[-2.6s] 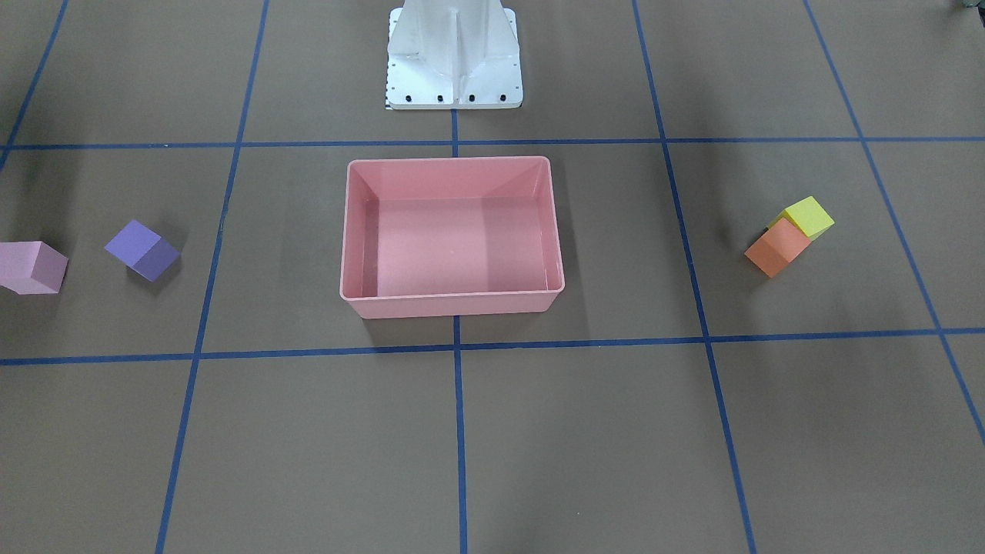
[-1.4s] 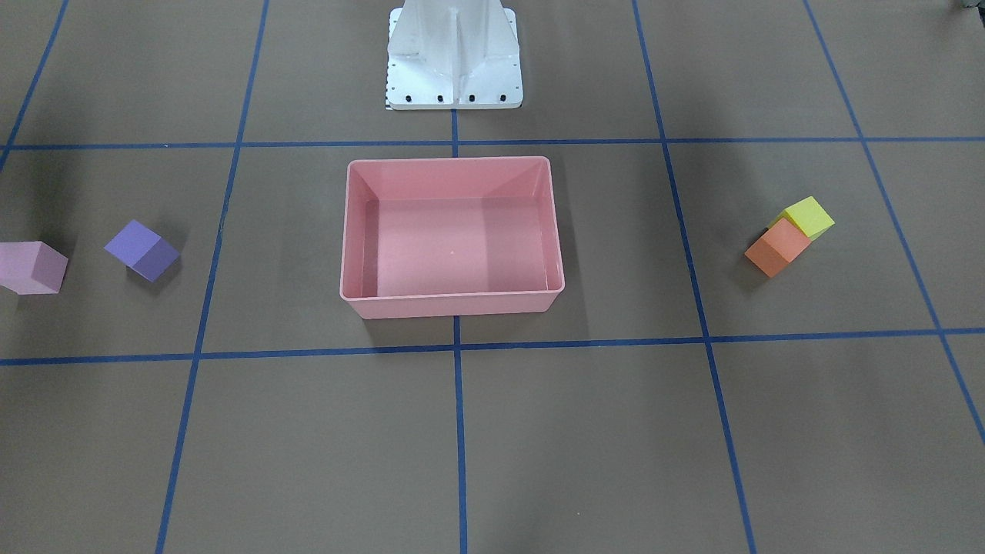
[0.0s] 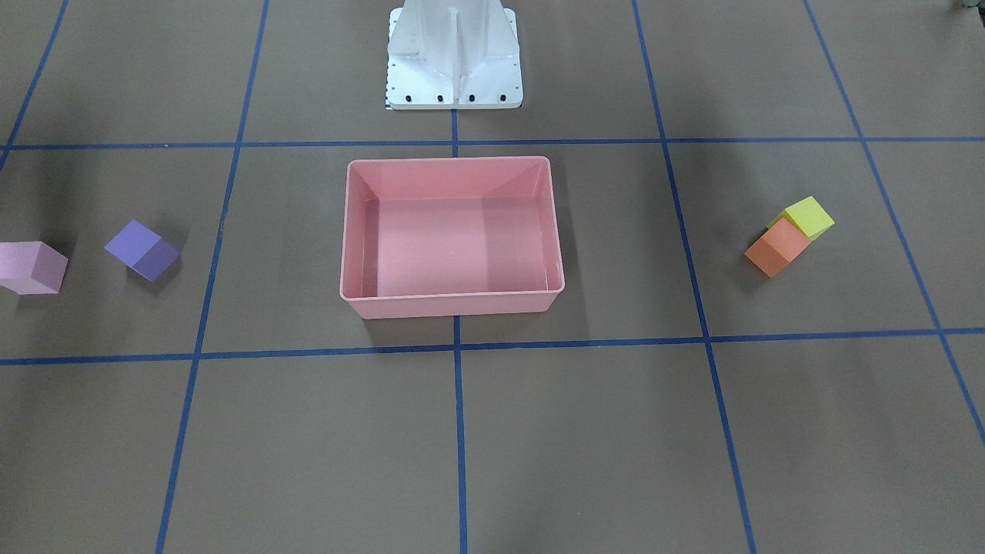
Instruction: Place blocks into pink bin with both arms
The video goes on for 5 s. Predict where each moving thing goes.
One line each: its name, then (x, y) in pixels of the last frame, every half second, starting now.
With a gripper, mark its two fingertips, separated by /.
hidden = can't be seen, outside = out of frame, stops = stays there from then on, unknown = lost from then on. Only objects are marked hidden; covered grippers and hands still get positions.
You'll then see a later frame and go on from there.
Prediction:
robot's left gripper: outside outside outside outside outside outside (948, 208)/(897, 207) (887, 226)/(833, 211) (876, 229)/(829, 195) (844, 229)/(809, 188) (832, 230)/(800, 190)

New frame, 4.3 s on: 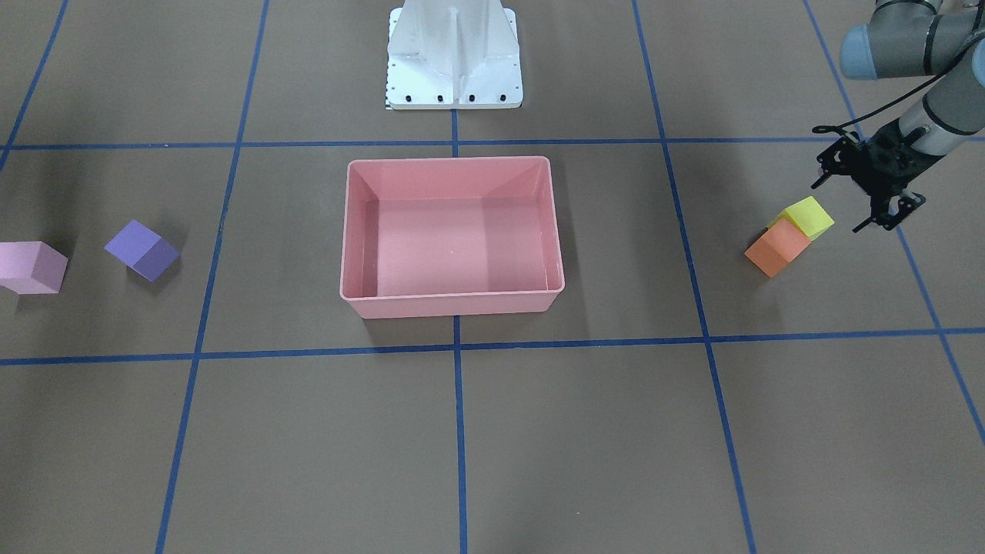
yellow block: (806, 220) (806, 220) (806, 220) (807, 220) (811, 218) (802, 217) (711, 218) (621, 218) (492, 212) (439, 212) (414, 212)
robot's left gripper: (855, 229)/(817, 190) (834, 229)/(801, 188) (830, 235)/(798, 195) (821, 240)/(790, 201) (807, 238)/(788, 212) (824, 231)/(804, 204) (807, 224)/(779, 201) (643, 216)/(611, 202) (481, 205)/(445, 197) (466, 202)/(413, 194) (514, 157)/(455, 145)

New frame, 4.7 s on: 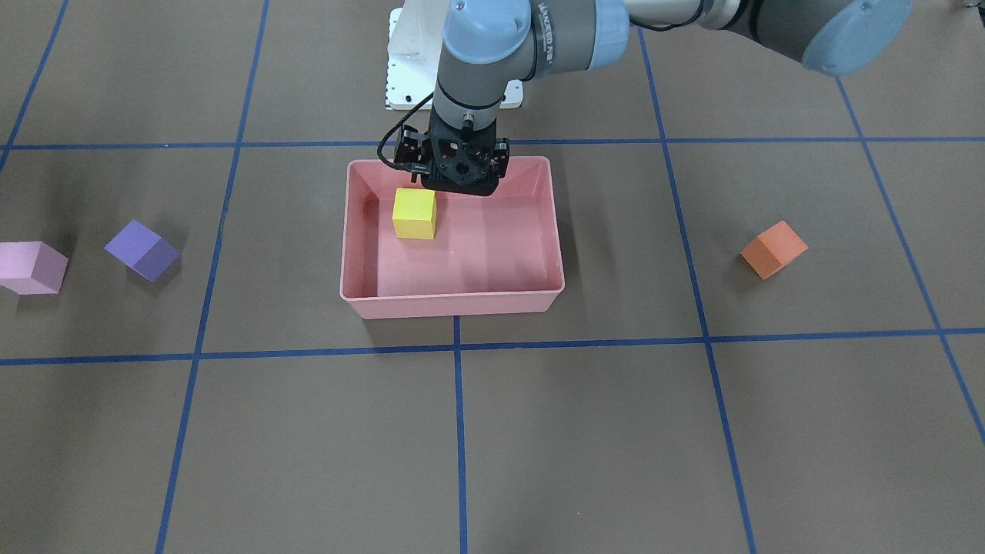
purple block: (142, 251) (142, 251) (142, 251) (142, 251) (142, 251) (142, 249) (142, 247) (162, 230) (248, 208) (339, 184) (423, 163)
robot's left gripper: (474, 187)/(417, 179) (591, 148)/(530, 132) (785, 187)/(721, 163) (905, 212)/(841, 179) (915, 213)/(851, 179) (915, 213)/(851, 179) (914, 213)/(850, 179) (943, 205)/(877, 176) outside/(954, 170) outside/(979, 177) outside
robot's right gripper: outside (30, 242)/outside (114, 240)/(54, 231) (136, 242)/(86, 226) (158, 247)/(111, 229) (155, 252)/(107, 233) (155, 255)/(115, 239) (178, 236)/(147, 226) (256, 221)/(222, 214) (366, 179)/(326, 173) (445, 169)/(404, 164)

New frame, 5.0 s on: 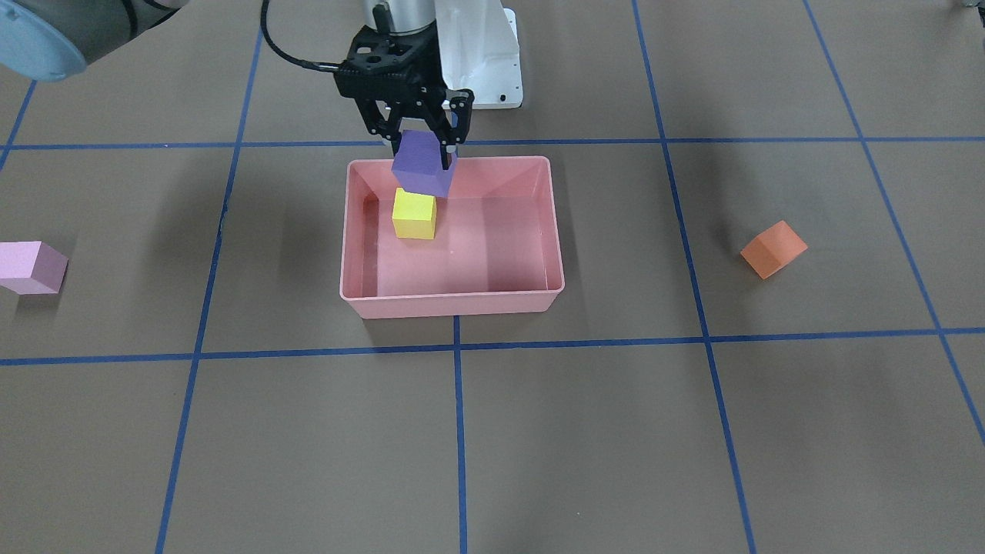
purple block: (423, 163) (463, 201) (488, 225) stops
orange block: (774, 249) (774, 249) (774, 249) (774, 249) (774, 249) (774, 249) (765, 250) (751, 250) (736, 251) (598, 221) (540, 229)
robot's left gripper: outside outside outside outside/(953, 222) (909, 236)/(867, 244) (814, 229)/(780, 249) (787, 226)/(753, 247) (775, 234)/(744, 252) (741, 237)/(715, 248) (603, 204)/(570, 213) (521, 204)/(478, 214)
robot's right gripper: (445, 169)/(404, 164) (496, 171)/(441, 165) (487, 171)/(424, 164) (377, 200)/(303, 196) (215, 228)/(130, 235) (81, 239)/outside (39, 240)/outside (34, 241)/outside (18, 239)/outside outside outside

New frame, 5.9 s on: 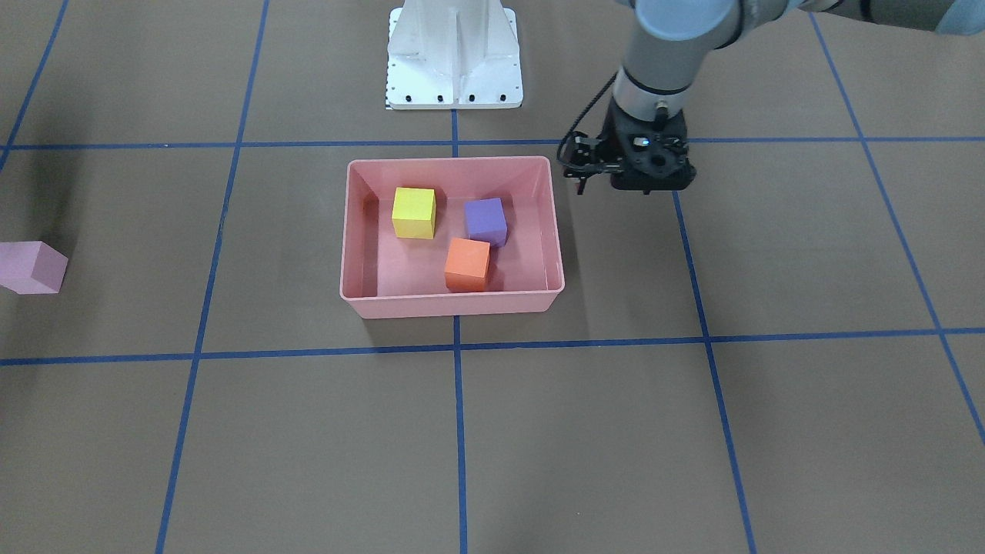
light pink block: (31, 268) (31, 268) (31, 268) (31, 268) (56, 269) (108, 271) (209, 254) (342, 224) (390, 240) (402, 272) (402, 272)
robot's left gripper: (640, 192)/(579, 191) (765, 206)/(701, 198) (779, 207)/(714, 199) (777, 206)/(713, 199) (777, 205)/(712, 197) (784, 206)/(721, 197) (837, 213)/(774, 199) (913, 225)/(849, 205) (917, 229)/(854, 210) (921, 228)/(857, 209) outside/(944, 198)
robot's right gripper: outside outside (38, 273)/outside (43, 262)/outside (51, 268)/(7, 272) (102, 279)/(64, 282) (242, 244)/(201, 243) (385, 220)/(347, 216) (410, 216)/(363, 210) (400, 220)/(339, 214) (255, 265)/(184, 266)

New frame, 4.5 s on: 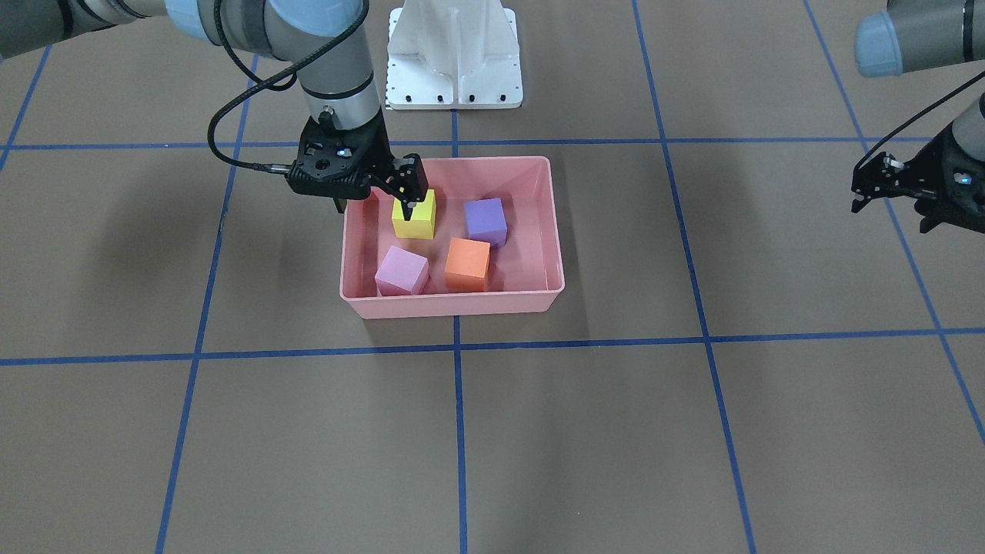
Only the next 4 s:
robot's left gripper: (919, 229)/(856, 209) outside/(934, 201) outside outside stops
robot's right gripper: (405, 217)/(345, 211) (273, 262)/(202, 262) (52, 270)/outside outside outside stops

